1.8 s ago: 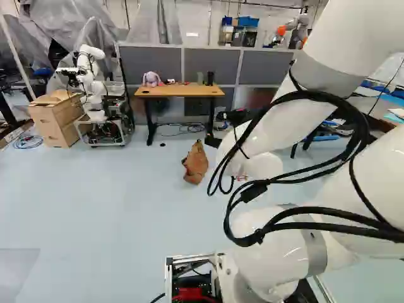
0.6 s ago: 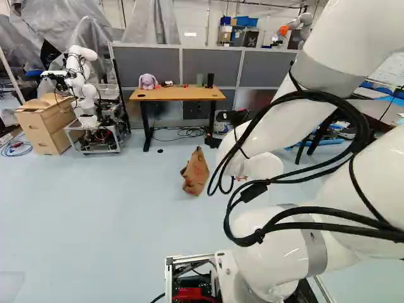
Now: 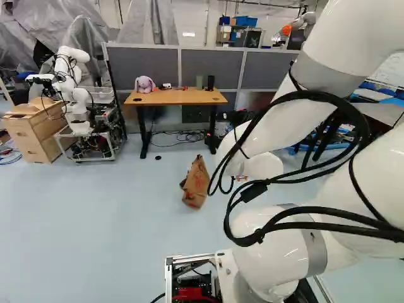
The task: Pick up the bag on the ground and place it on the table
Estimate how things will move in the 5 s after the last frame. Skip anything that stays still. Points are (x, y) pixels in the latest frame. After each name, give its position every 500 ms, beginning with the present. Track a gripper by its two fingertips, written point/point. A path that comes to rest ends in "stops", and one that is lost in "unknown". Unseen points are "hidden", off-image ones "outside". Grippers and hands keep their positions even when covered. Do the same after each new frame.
brown paper bag: (196, 183) (197, 195) (199, 205) (200, 208) stops
robot's right gripper: (210, 137)/(237, 136) (210, 137)/(237, 136) (210, 137)/(237, 136) (209, 137)/(237, 136) (204, 133)/(230, 131) (201, 138)/(225, 137) (198, 150)/(221, 149) (191, 164)/(215, 163) (188, 172)/(211, 171) (184, 171)/(206, 170) (184, 175)/(206, 174)

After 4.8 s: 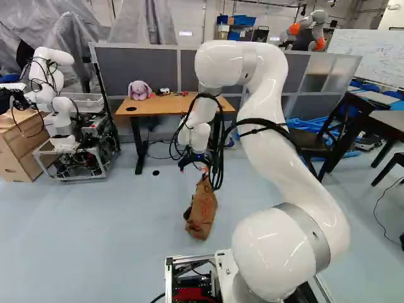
robot's right gripper: (184, 173)/(206, 172) (184, 178)/(205, 176) (184, 181)/(205, 182) (185, 183)/(205, 188) (185, 186)/(204, 193) (185, 189)/(204, 196) (185, 193)/(203, 200) (186, 196)/(203, 203) (186, 200)/(203, 207) (186, 203)/(203, 210) (188, 206)/(199, 211)

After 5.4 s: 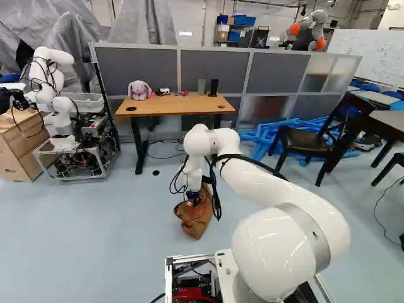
brown paper bag: (196, 213) (194, 209) (193, 206) (193, 202) (193, 198) (193, 194) (193, 191) (193, 187) (193, 183) (193, 179) (193, 174)
robot's right gripper: (193, 209)/(194, 209) (194, 207)/(194, 207) (194, 203)/(194, 204) (194, 200)/(194, 200) (194, 197)/(195, 197) (194, 193)/(195, 193) (194, 189)/(195, 190) (194, 185)/(195, 186) (194, 181)/(195, 182) (194, 177)/(195, 178) (194, 173)/(195, 173)

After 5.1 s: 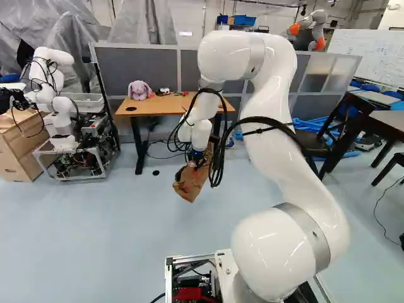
brown paper bag: (193, 173) (193, 169) (193, 166) (193, 163) (194, 160) (194, 156) (194, 151) (194, 146) (194, 142) (194, 136) (195, 131)
robot's right gripper: (194, 172)/(195, 172) (195, 168)/(195, 168) (195, 165)/(196, 165) (195, 161)/(196, 162) (195, 158)/(196, 158) (195, 154)/(196, 154) (195, 150)/(196, 150) (195, 145)/(196, 145) (196, 139)/(197, 140) (196, 134)/(197, 134) (196, 128)/(197, 128)

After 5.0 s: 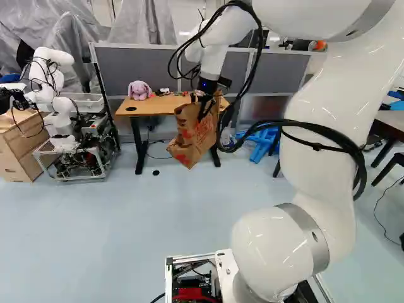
brown paper bag: (195, 131) (195, 124) (195, 120) (196, 115) (196, 112) stops
robot's right gripper: (196, 128)/(197, 128) (196, 121)/(197, 122) (197, 115)/(198, 115) (197, 109)/(198, 109) stops

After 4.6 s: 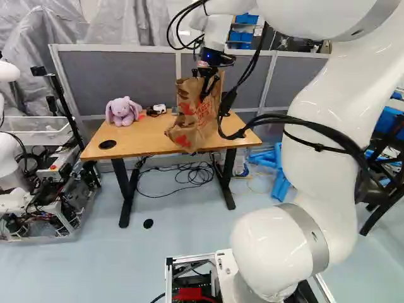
brown paper bag: (196, 110) (196, 110) (196, 110) (195, 113) (195, 121) (194, 127) (194, 131) (193, 130) (191, 129) stops
robot's right gripper: (197, 109)/(199, 109) (197, 109)/(199, 109) (197, 108)/(198, 109) (197, 109)/(198, 110) (197, 117)/(198, 117) (197, 123)/(198, 123) (194, 124)/(200, 126) (186, 114)/(211, 122) (186, 106)/(211, 115) (186, 98)/(212, 108) (186, 90)/(213, 101)

